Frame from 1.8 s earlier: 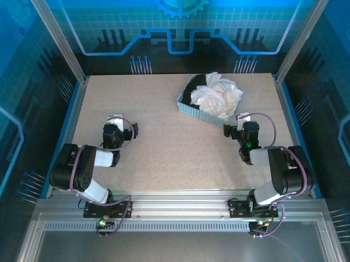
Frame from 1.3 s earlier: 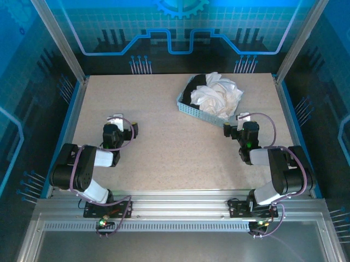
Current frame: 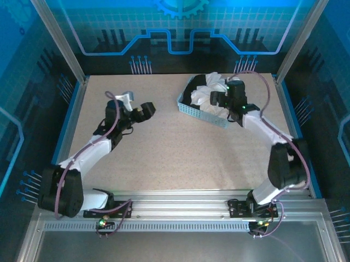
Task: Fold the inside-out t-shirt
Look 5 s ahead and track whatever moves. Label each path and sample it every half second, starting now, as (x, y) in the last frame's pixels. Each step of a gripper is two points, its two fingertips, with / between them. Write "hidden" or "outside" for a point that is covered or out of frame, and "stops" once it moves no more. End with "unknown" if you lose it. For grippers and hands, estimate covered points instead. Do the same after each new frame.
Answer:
white t-shirt: (217, 97) (217, 95) (214, 91) (174, 109) (161, 124) (150, 136) stops
light blue basket: (209, 102) (209, 102) (209, 102) (209, 102) (209, 102) (215, 101) (245, 97) (271, 93) stops
black garment: (207, 96) (207, 96) (207, 96) (207, 96) (207, 96) (213, 95) (246, 91) (272, 88) stops
robot's left gripper: (139, 110)/(153, 105) (154, 115)/(168, 111) (146, 113)/(161, 110) (102, 112)/(116, 101) (138, 117)/(152, 111) (143, 119)/(157, 114) (143, 119)/(157, 114) (143, 120)/(157, 115) (128, 127)/(143, 119) (111, 144)/(121, 133) (125, 143)/(127, 141)
robot's right gripper: (215, 95)/(235, 96) (208, 96)/(216, 96) (229, 60)/(231, 60) (154, 103)/(161, 98) (195, 107)/(212, 99) (203, 120)/(209, 115) (240, 101)/(241, 101) (252, 95)/(254, 95) (245, 92)/(261, 88) (169, 136)/(179, 128) (165, 143)/(166, 142)

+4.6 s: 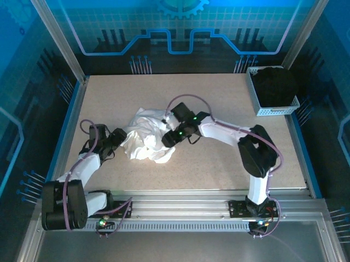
white t-shirt: (150, 136) (150, 136) (167, 116) (188, 94) (185, 91) (186, 91) (195, 100) (176, 120) (178, 125) stops
robot's left gripper: (114, 144)/(123, 134) (127, 141)/(127, 141) (129, 98)/(129, 98) (123, 52)/(123, 52) (95, 46)/(95, 46) (122, 42)/(122, 42) (112, 37)/(112, 36) (128, 111)/(139, 105) (151, 162)/(161, 160) (156, 162)/(156, 162) (159, 153)/(159, 152)
robot's right gripper: (165, 142)/(174, 136) (166, 142)/(166, 142) (207, 86)/(207, 86) (244, 61)/(244, 61) (216, 65)/(216, 65) (266, 51)/(267, 50) (215, 29)/(215, 29) (200, 90)/(211, 85) (204, 151)/(216, 146) (212, 118)/(212, 118) (215, 128)/(227, 127)

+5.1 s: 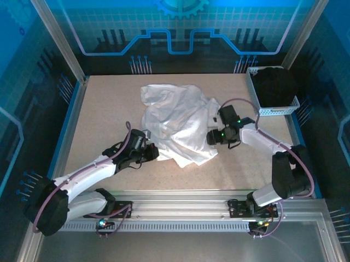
white t-shirt: (179, 124) (180, 117) (180, 114) (180, 119) (180, 123) (180, 123) (180, 123) (180, 123) (180, 123) (177, 120) (173, 117)
robot's left gripper: (158, 152)/(158, 152) (152, 148)/(152, 148) (145, 125)/(145, 125) (146, 143)/(146, 143) (140, 140)/(140, 140) (140, 141)/(140, 141) (139, 141)/(140, 141) (140, 141)/(140, 141) (139, 142)/(139, 142) (115, 94)/(115, 94) (89, 89)/(89, 89)
robot's right gripper: (211, 140)/(222, 139) (212, 141)/(212, 141) (216, 114)/(217, 114) (209, 141)/(218, 141) (213, 147)/(220, 147) (212, 149)/(217, 150) (212, 148)/(216, 148) (210, 142)/(215, 142) (212, 139)/(212, 139) (223, 92)/(223, 92) (254, 94)/(254, 94)

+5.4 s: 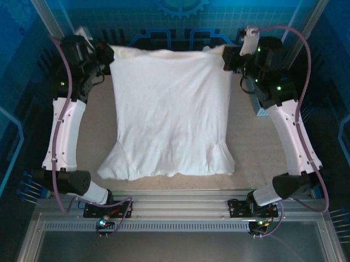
white t-shirt: (170, 115) (165, 82) (171, 109) (173, 117) (174, 120) (176, 121) (174, 120) (173, 120) (173, 119) (175, 117) (175, 114)
robot's left gripper: (108, 48)/(108, 48) (74, 55)/(74, 55) (135, 163)/(139, 161) (175, 143)/(184, 147) (183, 134)/(186, 136) (185, 123)/(185, 123) (176, 121)/(177, 121) (178, 123)/(178, 123) (189, 118)/(189, 118) (193, 102)/(193, 102) (185, 81)/(186, 81)
robot's right gripper: (226, 48)/(226, 48) (243, 33)/(243, 33) (220, 135)/(220, 135) (221, 135)/(221, 135) (224, 146)/(224, 146) (215, 137)/(231, 134) (177, 155)/(182, 147) (169, 141)/(174, 136) (171, 123)/(177, 119) (172, 118)/(181, 114) (176, 126)/(188, 120)

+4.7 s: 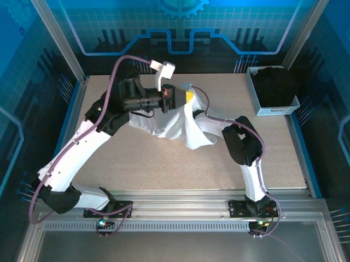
white t-shirt: (176, 116) (175, 114) (170, 118) (176, 112) (180, 121) (176, 129) (177, 112) (188, 120) (183, 114) (174, 116) (173, 120)
robot's left gripper: (193, 95)/(193, 95) (173, 72)/(173, 72) (120, 84)/(120, 84) (134, 107)/(134, 107) (143, 119)/(157, 117) (166, 106)/(167, 106) (135, 110)/(142, 104) (161, 107)/(174, 109) (152, 98)/(153, 98) (139, 109)/(146, 107) (156, 109)/(167, 112)
robot's right gripper: (174, 118)/(185, 114) (179, 126)/(183, 124) (183, 118)/(183, 118) (176, 94)/(176, 94) (178, 94)/(178, 94) (180, 98)/(180, 98) (195, 71)/(195, 71) (184, 80)/(184, 80) (187, 73)/(187, 73) (183, 71)/(183, 71) (172, 80)/(172, 80)

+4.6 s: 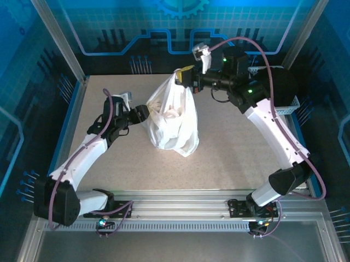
white t-shirt: (173, 116) (173, 121) (174, 126) (173, 129) (172, 126) (178, 114) (173, 121) (172, 123) (171, 124) (172, 126) (174, 127)
robot's left gripper: (136, 112)/(147, 109) (162, 109)/(170, 111) (172, 99)/(172, 99) (162, 94)/(162, 94) (161, 92)/(161, 92) (163, 88)/(163, 88) (165, 89)/(165, 89) (160, 86)/(160, 86) (159, 89)/(160, 89) (168, 96)/(168, 96) (160, 98)/(163, 98)
robot's right gripper: (178, 73)/(178, 73) (172, 80)/(172, 80) (185, 82)/(186, 82) (187, 105)/(196, 97) (185, 102)/(185, 102) (199, 89)/(205, 86) (177, 118)/(182, 112) (200, 113)/(200, 113) (184, 144)/(186, 138) (171, 122)/(177, 114) (183, 111)/(183, 111)

